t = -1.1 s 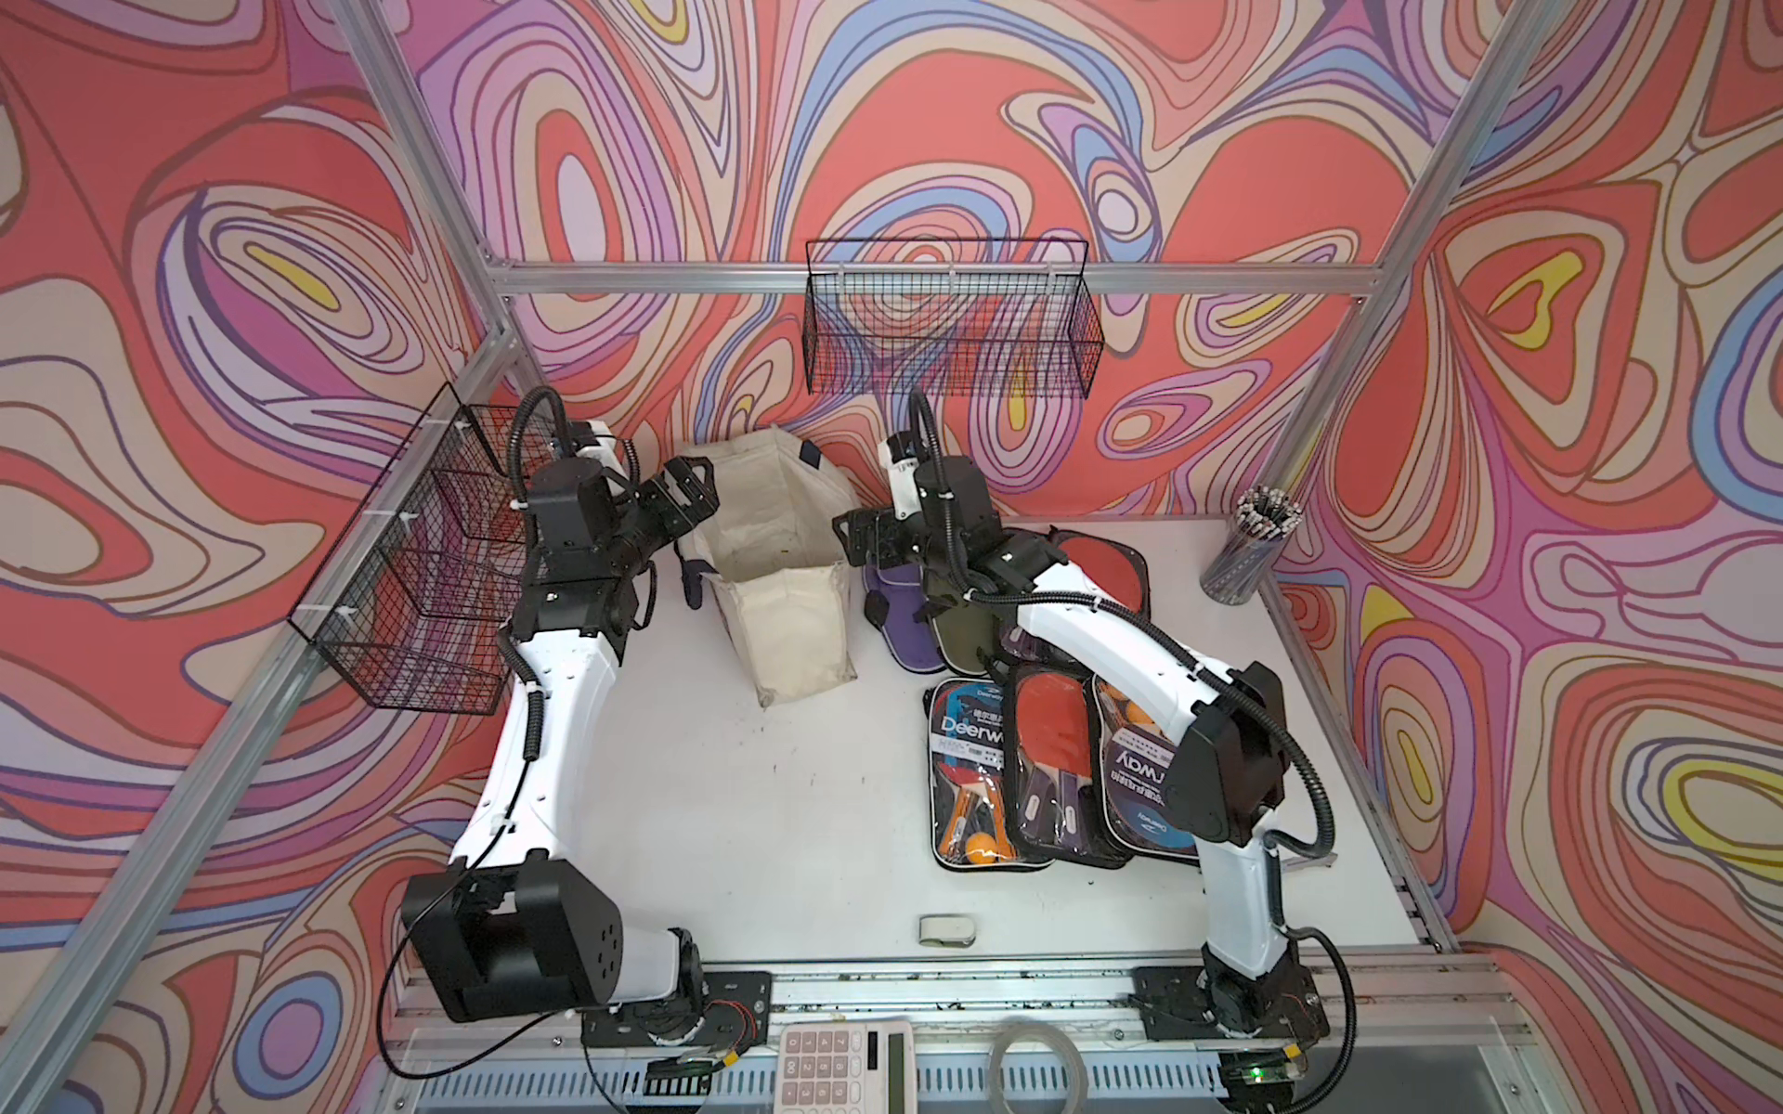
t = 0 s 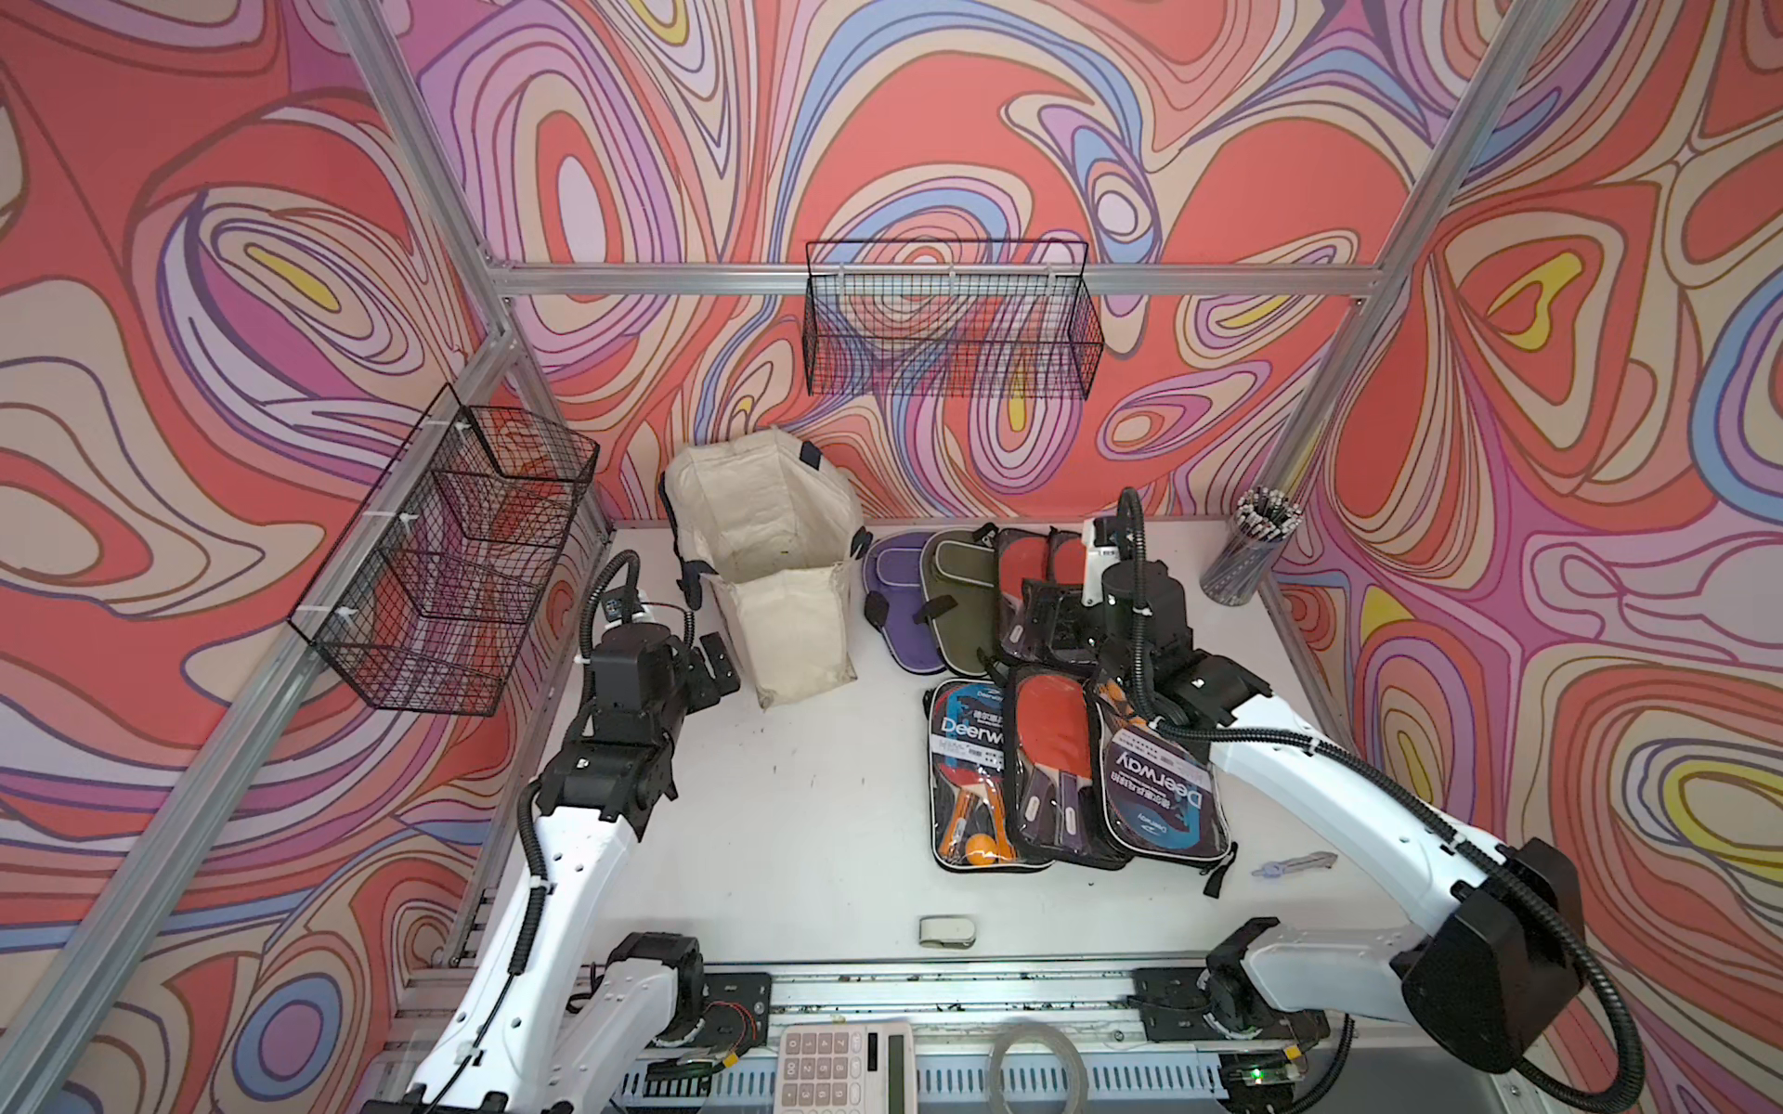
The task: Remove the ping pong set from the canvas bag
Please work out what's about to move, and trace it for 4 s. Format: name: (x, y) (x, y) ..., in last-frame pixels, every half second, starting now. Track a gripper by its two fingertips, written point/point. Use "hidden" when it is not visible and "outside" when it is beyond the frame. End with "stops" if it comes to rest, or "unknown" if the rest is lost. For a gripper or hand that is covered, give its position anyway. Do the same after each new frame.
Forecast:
robot's left gripper: (644, 661)/(718, 635) (649, 705)/(719, 677) (647, 700)/(716, 674) (632, 700)/(700, 676) (638, 685)/(707, 664) (658, 675)/(727, 662) (669, 678)/(736, 669) (686, 672)/(752, 671) (690, 671)/(755, 671)
robot's right gripper: (1024, 582)/(1093, 581) (1076, 611)/(1143, 620) (1096, 613)/(1162, 627) (1121, 623)/(1187, 641) (1140, 633)/(1206, 651) (1135, 648)/(1202, 660) (1122, 642)/(1188, 647) stops

